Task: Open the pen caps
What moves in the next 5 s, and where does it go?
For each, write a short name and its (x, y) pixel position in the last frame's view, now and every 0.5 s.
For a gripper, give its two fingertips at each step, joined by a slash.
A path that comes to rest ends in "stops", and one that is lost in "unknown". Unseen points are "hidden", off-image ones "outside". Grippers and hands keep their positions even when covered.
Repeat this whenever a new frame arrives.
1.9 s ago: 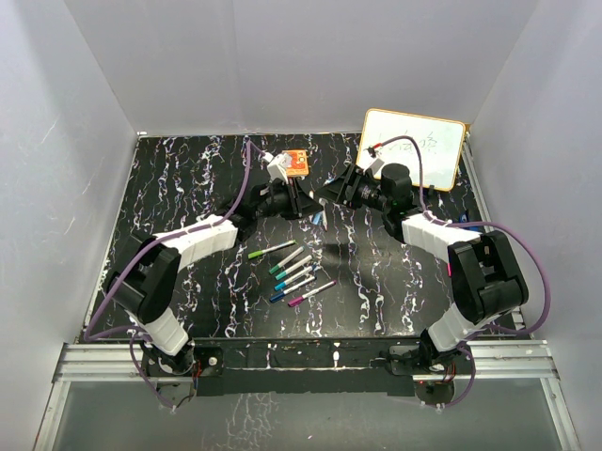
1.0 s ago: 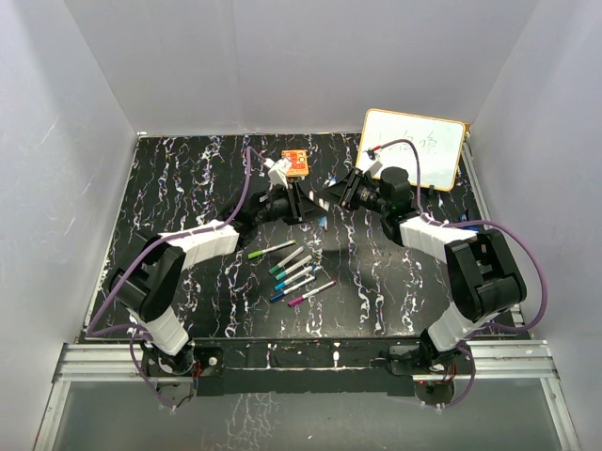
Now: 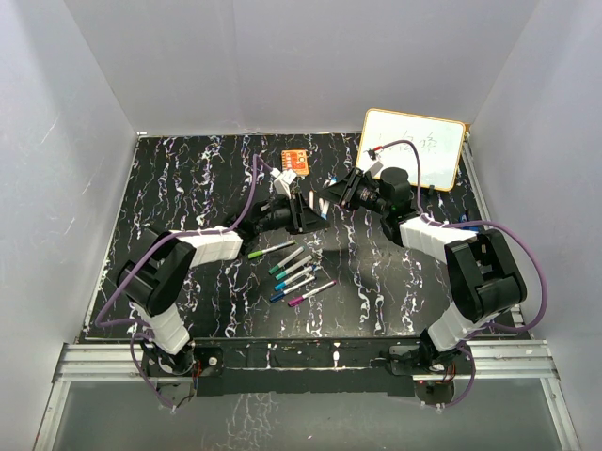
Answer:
white pen with light blue tip: (328, 199) (328, 199) (329, 199) (322, 203) (333, 183) (345, 177) (349, 200) (347, 208) (345, 209) (340, 211) (334, 213)
light blue pen cap: (323, 220) (323, 220) (324, 220) (315, 224) (308, 242) hidden hidden hidden hidden hidden (254, 217)
left gripper: (330, 225)/(326, 220) (331, 224)/(327, 220) (331, 224)/(328, 221) (322, 228)/(319, 226) (315, 246)/(312, 244) (299, 220)/(296, 217) (264, 222)/(268, 221) (256, 222)/(260, 222) (252, 220)/(257, 220) (251, 218)/(259, 218) (249, 216)/(261, 216)
right gripper: (323, 194)/(325, 197) (323, 194)/(326, 197) (325, 194)/(327, 197) (313, 198)/(316, 201) (327, 177)/(330, 182) (340, 171)/(343, 175) (343, 195)/(349, 198) (341, 204)/(348, 206) (340, 205)/(347, 207) (338, 206)/(346, 208) (335, 207)/(345, 210)

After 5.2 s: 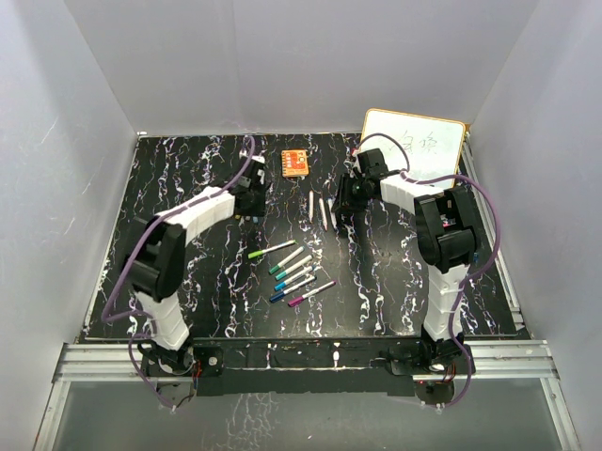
white pen with lime green tip: (276, 248) (276, 248) (276, 248) (276, 248) (275, 245) (272, 239) (272, 239) (285, 228) (308, 206) (321, 203) (325, 203)
lime green pen cap: (255, 255) (255, 255) (255, 255) (255, 255) (257, 256) (259, 257) (263, 257) (278, 248) (301, 229) (314, 227) (319, 228)
left gripper: (248, 215)/(262, 215) (244, 227)/(260, 226) (246, 246)/(263, 244) (255, 257)/(267, 252) (257, 258)/(265, 256) (258, 255)/(264, 256) (260, 254)/(266, 255) (277, 244)/(282, 243) (304, 225)/(306, 221) (317, 222)/(318, 219) (322, 222)/(322, 218)
right gripper: (334, 208)/(344, 210) (332, 203)/(344, 208) (329, 189)/(343, 199) (330, 190)/(343, 200) (330, 190)/(343, 201) (329, 193)/(342, 204) (329, 193)/(342, 204) (324, 197)/(338, 206) (317, 204)/(331, 211) (314, 204)/(327, 211) (315, 204)/(323, 210)

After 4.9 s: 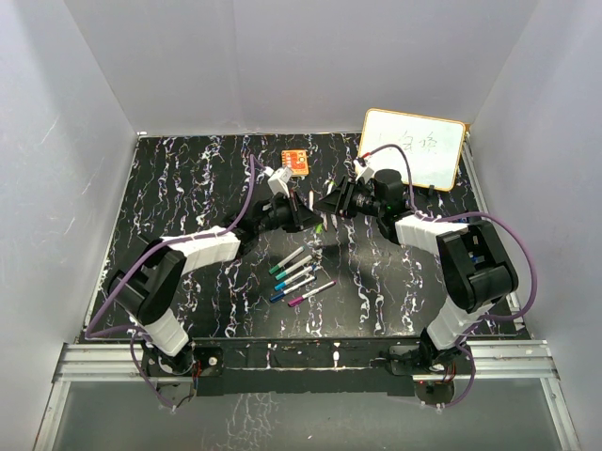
white pen with lime green tip: (325, 203) (325, 202) (325, 202) (325, 202) (322, 203) (324, 198) (337, 185) (348, 183) (353, 201) (353, 209) (352, 216)
lime green pen cap: (319, 227) (321, 228) (322, 228) (322, 226) (319, 226) (311, 221) (304, 208) hidden hidden hidden hidden
left gripper: (321, 222)/(322, 218) (324, 224)/(322, 217) (328, 227)/(325, 220) (328, 229)/(326, 224) (325, 230)/(323, 227) (317, 226)/(316, 223) (309, 215)/(308, 212) (288, 208)/(292, 205) (264, 219)/(269, 218) (260, 220)/(264, 219) (259, 220)/(264, 219)
right gripper: (315, 204)/(325, 210) (316, 204)/(321, 209) (316, 204)/(321, 209) (316, 204)/(321, 209) (313, 204)/(317, 209) (315, 198)/(320, 202) (329, 184)/(334, 188) (342, 181)/(347, 184) (347, 196)/(353, 198) (346, 204)/(353, 207) (347, 213)/(354, 215)

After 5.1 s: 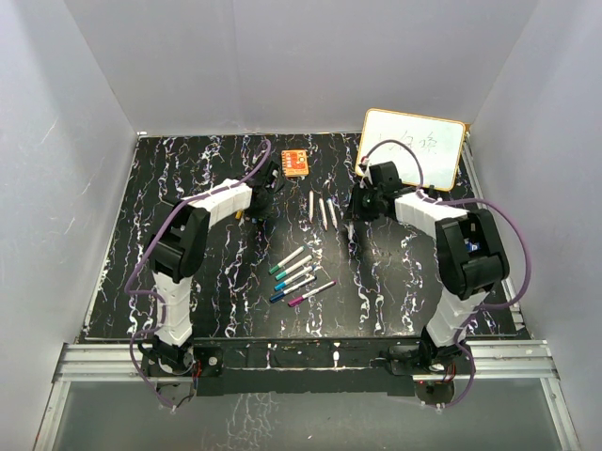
white pen with lime green tip: (352, 218) (345, 217) (339, 216) stops
white pen with dark green tip: (289, 258) (289, 258) (289, 258) (289, 258) (289, 258) (289, 258) (289, 258) (288, 257) (291, 246) (303, 221) (319, 213)
dark green pen cap: (275, 269) (275, 269) (275, 269) (275, 269) (275, 269) (275, 269) (275, 269) (275, 269) (282, 265) (296, 242) (315, 234)
left gripper: (259, 220)/(264, 219) (256, 221)/(264, 220) (253, 221)/(264, 220) (256, 233)/(270, 232) (267, 248)/(280, 246) (277, 264)/(289, 261) (276, 269)/(287, 267) (277, 265)/(284, 266) (282, 258)/(288, 259) (297, 236)/(303, 237) (315, 227)/(320, 224)
right gripper: (347, 214)/(354, 216) (343, 212)/(351, 215) (339, 210)/(349, 213) (338, 205)/(348, 209) (337, 192)/(348, 201) (337, 180)/(348, 193) (339, 179)/(350, 194) (339, 183)/(350, 196) (337, 185)/(349, 198) (328, 196)/(342, 205) (324, 200)/(337, 208)

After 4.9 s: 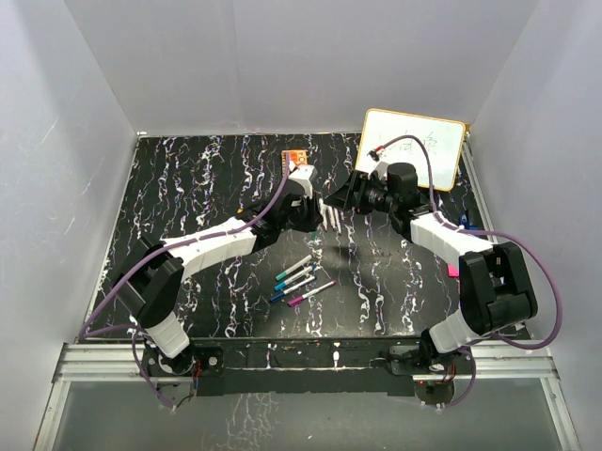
white pen with dark green tip: (318, 213) (327, 210) (334, 208) (334, 208) (334, 208) (334, 208) (334, 207) (332, 206) (325, 205) (337, 198) (350, 192)
dark green pen cap: (313, 235) (323, 232) (329, 229) hidden hidden hidden hidden hidden hidden hidden hidden
left gripper: (313, 228)/(319, 225) (324, 222)/(328, 218) (333, 219)/(335, 214) (337, 225)/(338, 219) (336, 227)/(337, 222) (335, 230)/(336, 225) (335, 231)/(336, 226) (332, 231)/(333, 227) (323, 240)/(323, 236) (305, 232)/(307, 229) (286, 223)/(291, 221)
right gripper: (324, 200)/(338, 209) (327, 200)/(336, 207) (329, 200)/(334, 205) (329, 199)/(333, 204) (329, 199)/(333, 204) (328, 199)/(333, 204) (328, 199)/(333, 204) (326, 199)/(331, 204) (319, 199)/(324, 204) (331, 193)/(336, 197) (343, 187)/(349, 191)

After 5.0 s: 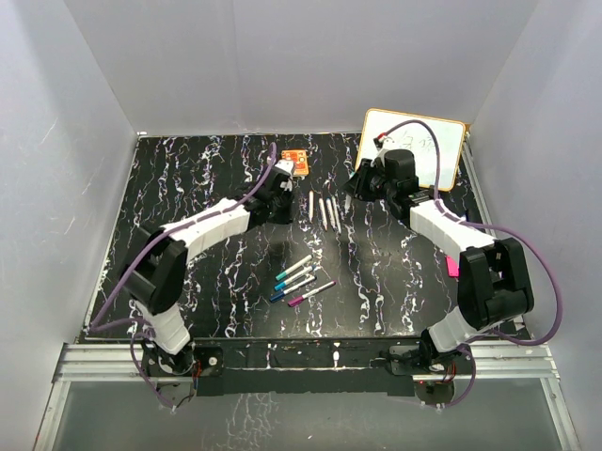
white pen with dark green tip: (350, 192) (353, 203) (355, 213) (354, 218) (352, 219) (349, 219) (344, 220) stops
left gripper: (286, 223)/(291, 221) (271, 226)/(276, 225) (266, 224)/(271, 224) (266, 223)/(271, 223) (264, 220)/(275, 220) (261, 225)/(277, 224) (259, 243)/(275, 239) (264, 259)/(279, 254) (276, 274)/(290, 268) (276, 281)/(287, 275) (277, 280)/(286, 276)
right gripper: (343, 187)/(349, 191) (349, 197)/(354, 200) (349, 207)/(355, 210) (349, 214)/(356, 216) (348, 216)/(354, 217) (345, 213)/(353, 215) (342, 208)/(352, 211) (339, 198)/(350, 205) (335, 183)/(346, 197) stops

